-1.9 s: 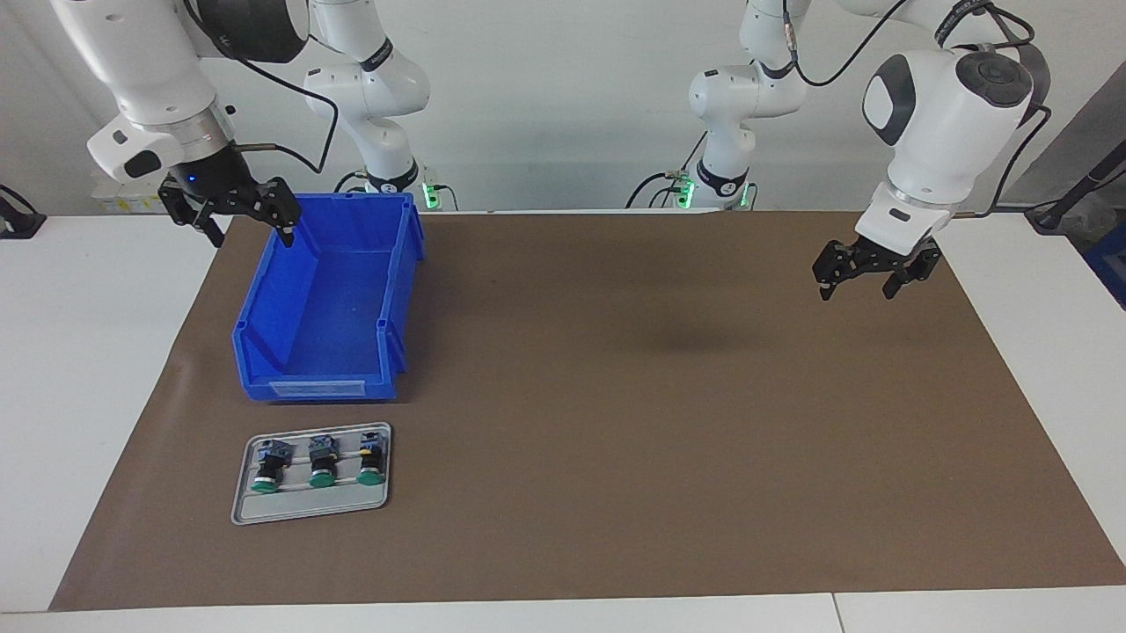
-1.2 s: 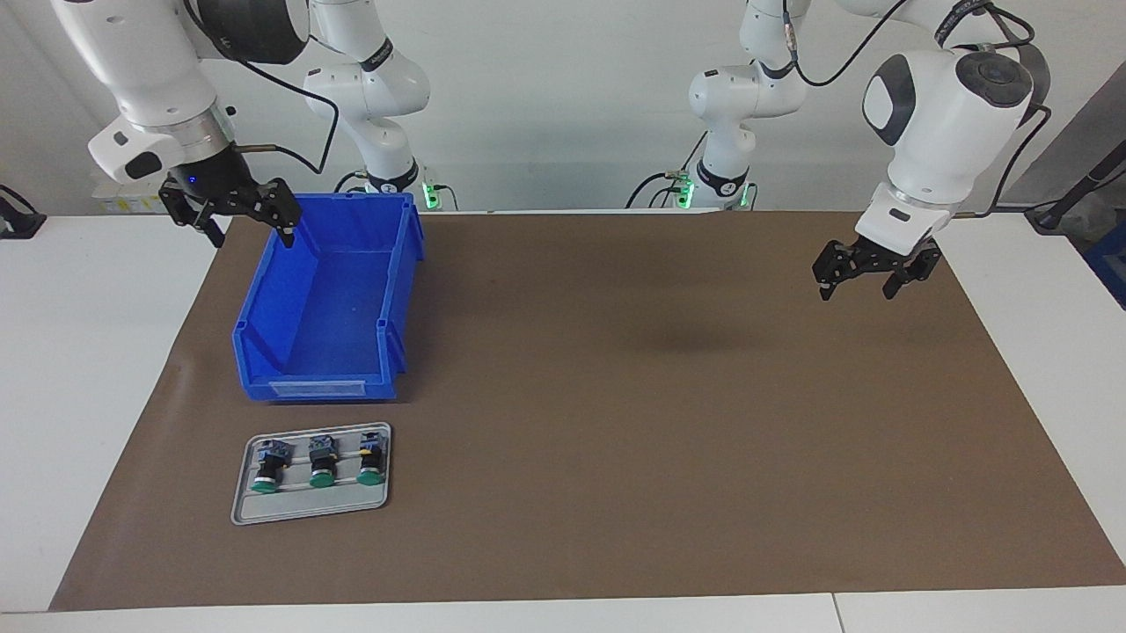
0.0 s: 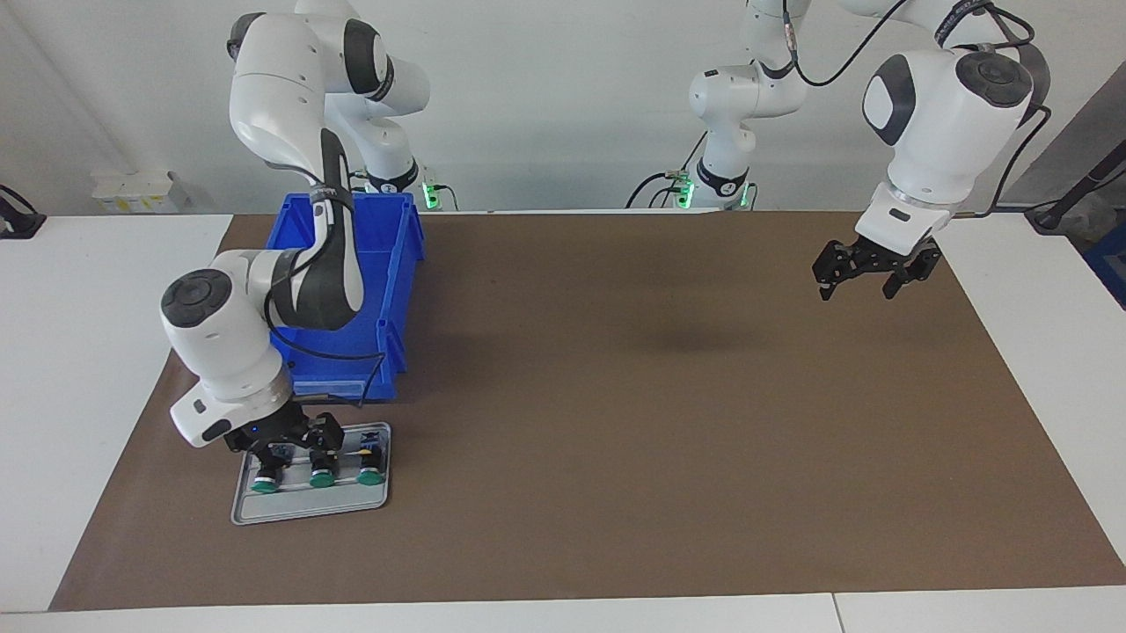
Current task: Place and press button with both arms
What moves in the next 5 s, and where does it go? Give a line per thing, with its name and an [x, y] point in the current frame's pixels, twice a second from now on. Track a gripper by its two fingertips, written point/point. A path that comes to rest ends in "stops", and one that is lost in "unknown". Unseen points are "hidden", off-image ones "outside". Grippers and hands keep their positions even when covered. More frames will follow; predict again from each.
green-capped push button: [322, 461] [322, 461] [317, 462] [393, 422] [473, 386] [549, 364] [625, 341] [644, 338] stops
robot's right gripper: [277, 468]/[335, 467] [292, 464]/[344, 460] [303, 468]/[328, 467] [327, 431]/[344, 445] [488, 374]/[493, 395] [582, 333]/[586, 351] [635, 335]/[639, 351] [639, 333]/[643, 349] [635, 337]/[639, 352] [630, 321]/[645, 353] [548, 318]/[583, 348]

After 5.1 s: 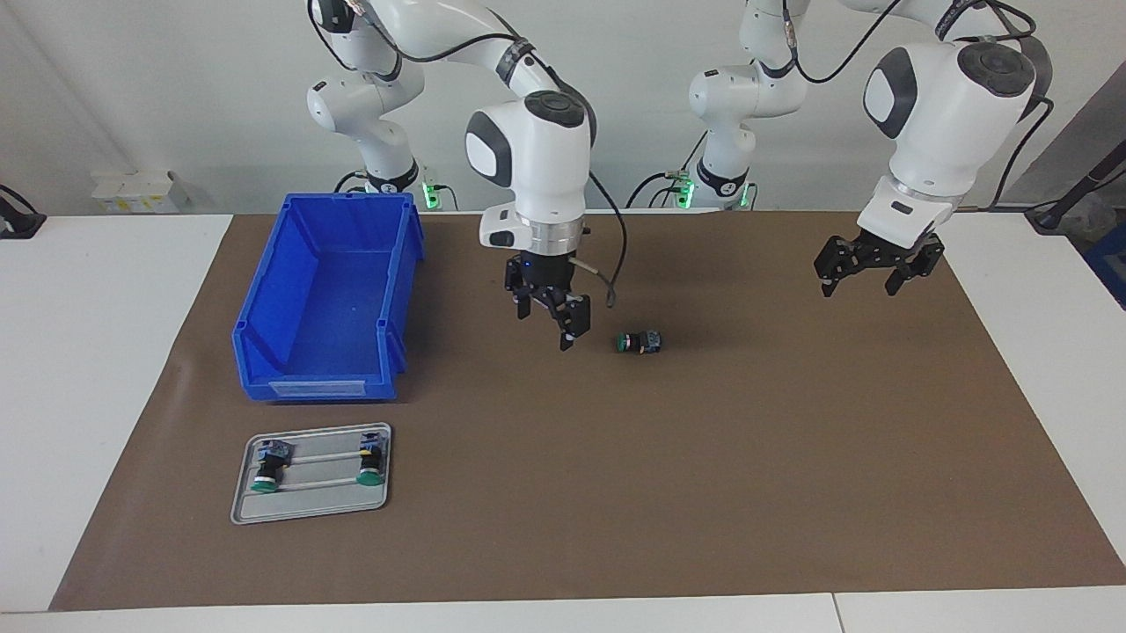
robot's left gripper: [830, 292]/[890, 290] [830, 292]/[890, 290] [830, 292]/[890, 290] [830, 292]/[890, 290] [830, 292]/[890, 290] [830, 292]/[890, 290] [830, 292]/[890, 290] [825, 292]/[885, 290] [761, 287]/[819, 302] [674, 304]/[723, 332] [670, 298]/[714, 330]
robot's right gripper: [532, 319]/[570, 348] [386, 337]/[436, 361] [295, 297]/[345, 317] [208, 279]/[262, 294] [190, 229]/[256, 237] [196, 223]/[260, 231] [202, 224]/[267, 230] stops

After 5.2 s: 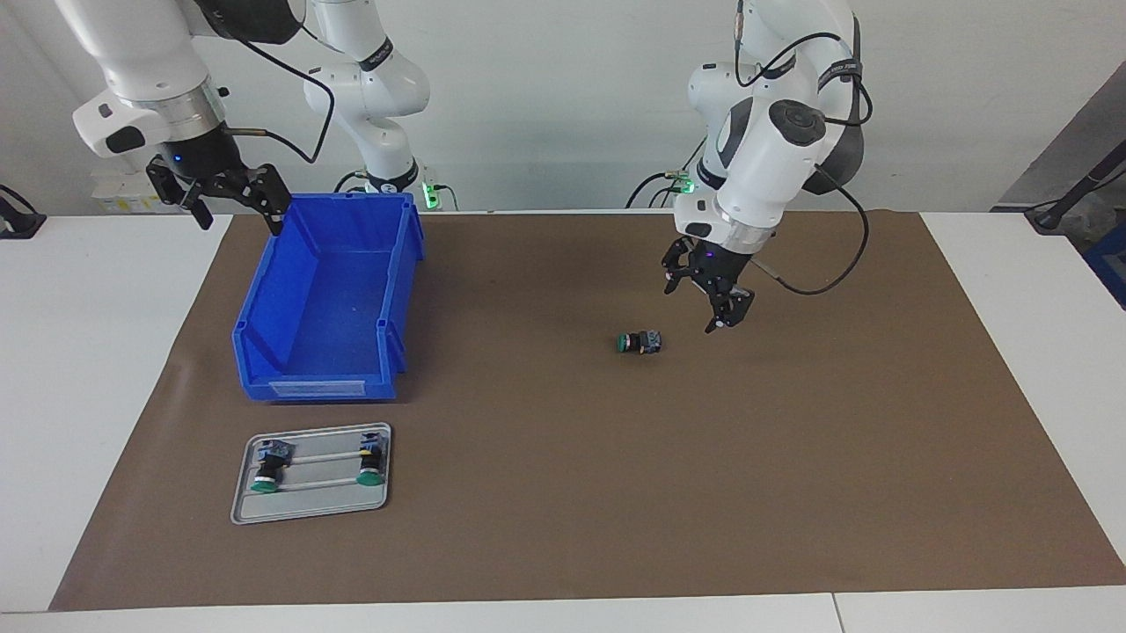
green-capped push button: [640, 341] [640, 341] [640, 341] [640, 341] [640, 342] [639, 343] [641, 347] [649, 353] [677, 372] [711, 368] [746, 363]
robot's left gripper: [671, 294]/[709, 329] [653, 300]/[677, 337] [637, 322]/[652, 354] [624, 328]/[636, 360] [625, 332]/[636, 360] [627, 343]/[633, 356] [631, 346]/[636, 360] [649, 360]/[656, 374] [670, 373]/[678, 388] [696, 359]/[705, 375] [746, 357]/[756, 373]

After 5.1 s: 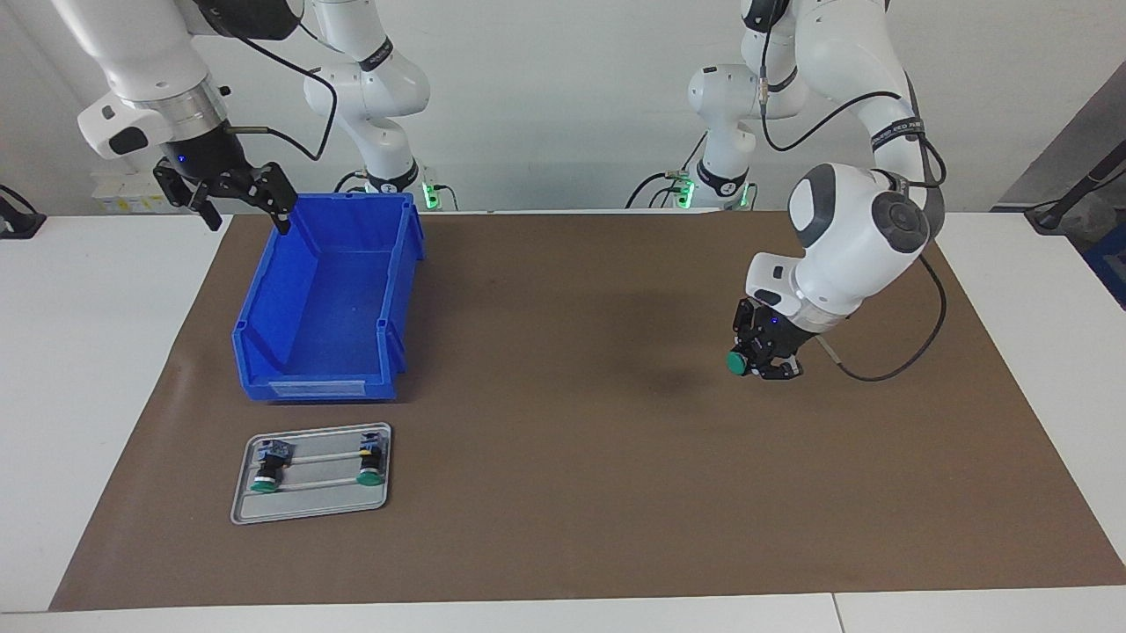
green-capped push button: [749, 362] [767, 361] [765, 357] [733, 346] [702, 335] [682, 333] [664, 326] [652, 315] [648, 310] stops
robot's left gripper: [748, 357]/[759, 374] [765, 356]/[775, 374] [748, 349]/[759, 366] [718, 333]/[727, 349] [693, 334]/[702, 349] [666, 335]/[674, 349] [656, 325]/[664, 339] [642, 314]/[649, 327] [641, 305]/[647, 318] stops

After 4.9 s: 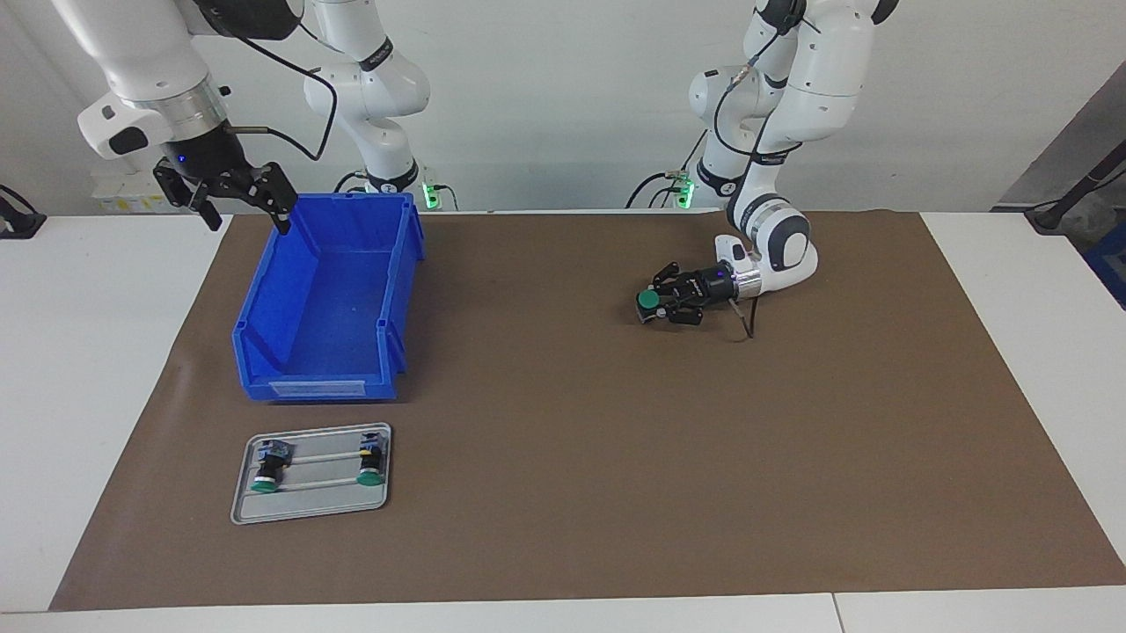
robot's left gripper: [639, 301]/[645, 314] [639, 302]/[645, 315] [640, 302]/[645, 315] [645, 300]/[651, 313] [644, 299]/[651, 314] [645, 290]/[660, 323] [645, 288]/[661, 323] [651, 288]/[666, 324] [704, 302]/[721, 342] [764, 301]/[786, 351] [744, 275]/[788, 315]

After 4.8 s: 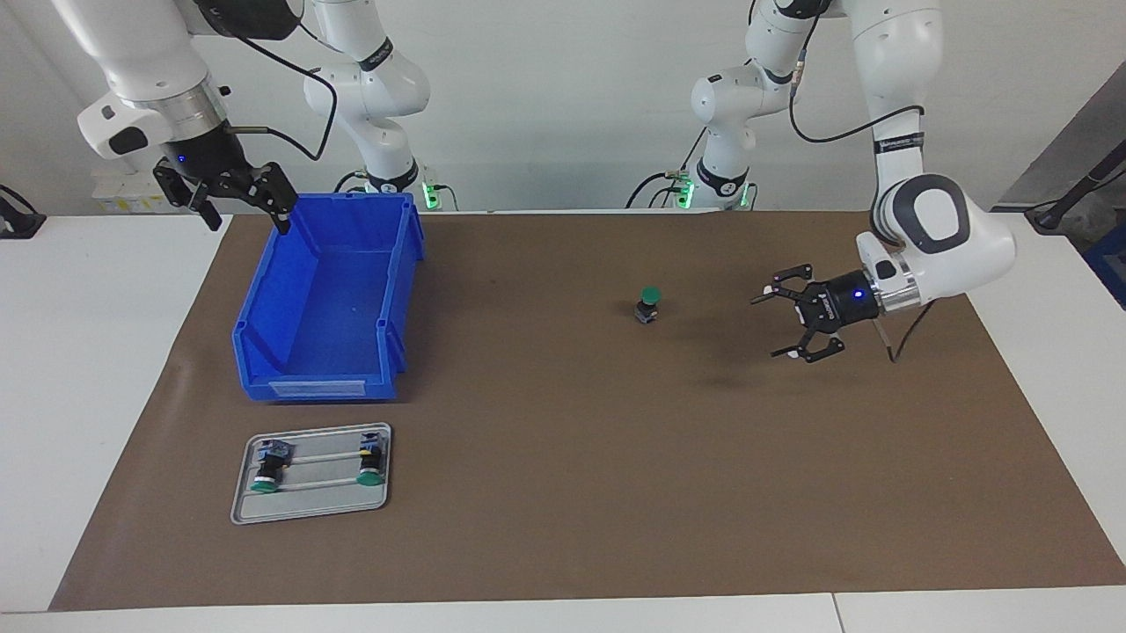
robot's left gripper: [761, 282]/[793, 331] [734, 270]/[792, 293] [772, 269]/[834, 274] [834, 261]/[896, 260] [845, 256]/[907, 253] [841, 256]/[903, 254] [848, 256]/[909, 253] [841, 254]/[903, 252] [778, 266]/[798, 267] [673, 290]/[674, 290] [661, 296]/[662, 296]

